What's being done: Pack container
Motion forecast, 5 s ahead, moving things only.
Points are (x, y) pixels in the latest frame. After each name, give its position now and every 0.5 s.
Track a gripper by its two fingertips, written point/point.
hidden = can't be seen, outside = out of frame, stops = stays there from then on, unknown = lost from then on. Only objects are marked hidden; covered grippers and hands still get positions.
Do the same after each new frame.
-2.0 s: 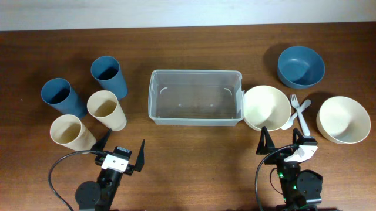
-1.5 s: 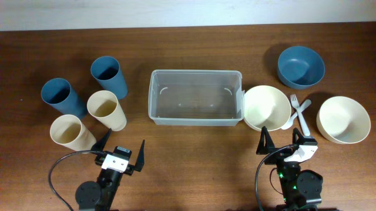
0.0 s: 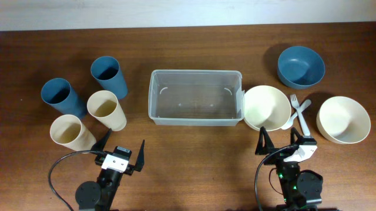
cream bowl: (267, 108) (267, 108) (267, 108) (267, 108) (267, 108) (267, 108) (268, 109) (271, 111) stops
robot's right gripper: (262, 128)/(289, 129) (278, 125)/(309, 130) (278, 106)/(315, 110) (284, 102)/(311, 120) (282, 108)/(306, 128) (278, 122)/(293, 133) (281, 126)/(288, 131) (285, 128)/(285, 128) (295, 131)/(295, 131) (298, 118)/(298, 118) (294, 111)/(305, 120)

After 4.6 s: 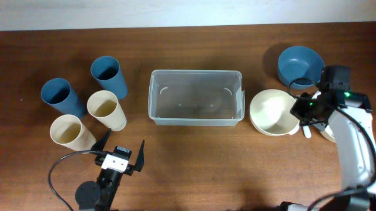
cream bowl: (274, 113) (274, 113) (273, 113) (272, 114) (270, 113) (282, 104) (261, 97) (232, 91) (214, 89) (206, 91) (205, 97)
robot's right gripper: (299, 114)/(299, 114) (293, 114)/(304, 124) (284, 126)/(293, 134) (284, 131)/(284, 131) (287, 128)/(287, 128) (299, 119)/(299, 119) (278, 104)/(278, 104) (251, 92)/(251, 92) (234, 89)/(234, 89) (225, 94)/(225, 94) (222, 95)/(228, 96)

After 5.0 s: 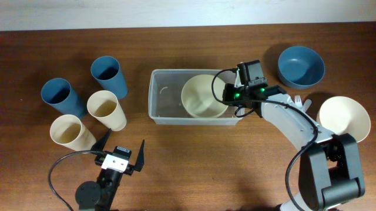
cream bowl: (344, 120) (344, 120) (344, 120) (344, 120) (344, 120) (345, 124) (340, 122) (327, 113) (315, 98) (259, 80) (220, 77)
robot's right gripper: (222, 95)/(228, 96) (221, 90)/(231, 92) (262, 69)/(281, 78) (344, 100)/(357, 120) (348, 143)/(354, 162) (340, 143)/(344, 158) (343, 145)/(344, 148) (334, 138)/(334, 138) (318, 116)/(318, 116) (271, 93)/(271, 93) (229, 82)/(229, 82)

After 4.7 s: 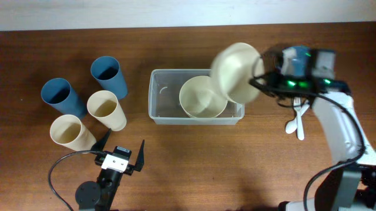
cream bowl: (237, 73) (208, 80) (208, 86) (206, 88) (205, 91) (205, 95) stops
robot's right gripper: (248, 81)/(248, 81) (226, 86)/(226, 86) (227, 91)/(227, 91) (225, 94)/(225, 94) (222, 95)/(228, 97) (216, 99)/(239, 106) (230, 69)/(257, 78) (301, 53)/(322, 73) (309, 68)/(324, 88) (305, 77)/(316, 92) (307, 84)/(309, 86)

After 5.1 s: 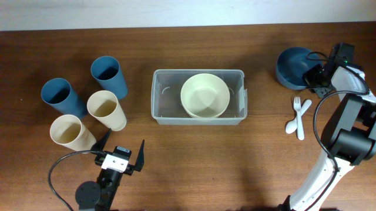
blue bowl: (299, 69) (300, 66) (298, 56) (277, 40) (229, 65) (208, 80) (205, 84) (205, 90) (206, 94) stops
robot's right gripper: (307, 84)/(308, 85) (306, 83)/(306, 84) (302, 73)/(302, 73) (283, 55)/(283, 55) (240, 75)/(241, 75) (228, 83)/(228, 83) (226, 88)/(226, 88) (220, 90)/(229, 91) (220, 91)/(232, 93) (269, 81)/(284, 87) (301, 92)/(316, 99)

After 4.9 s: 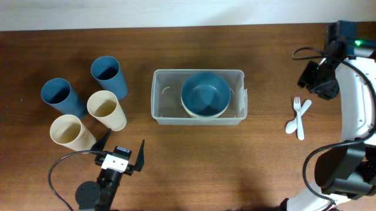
white plastic fork: (298, 118) (298, 118) (298, 118) (298, 118) (298, 118) (298, 118) (297, 117) (296, 114) (286, 104) (276, 95) (255, 94)
robot's right gripper: (302, 88)/(317, 95) (290, 110)/(303, 117) (299, 115)/(311, 122) (299, 110)/(310, 116) (292, 111)/(303, 116) (293, 113)/(300, 116) (295, 115)/(298, 116) (296, 115)/(296, 115) (295, 117)/(295, 117) (280, 89)/(280, 89) (238, 90)/(238, 90)

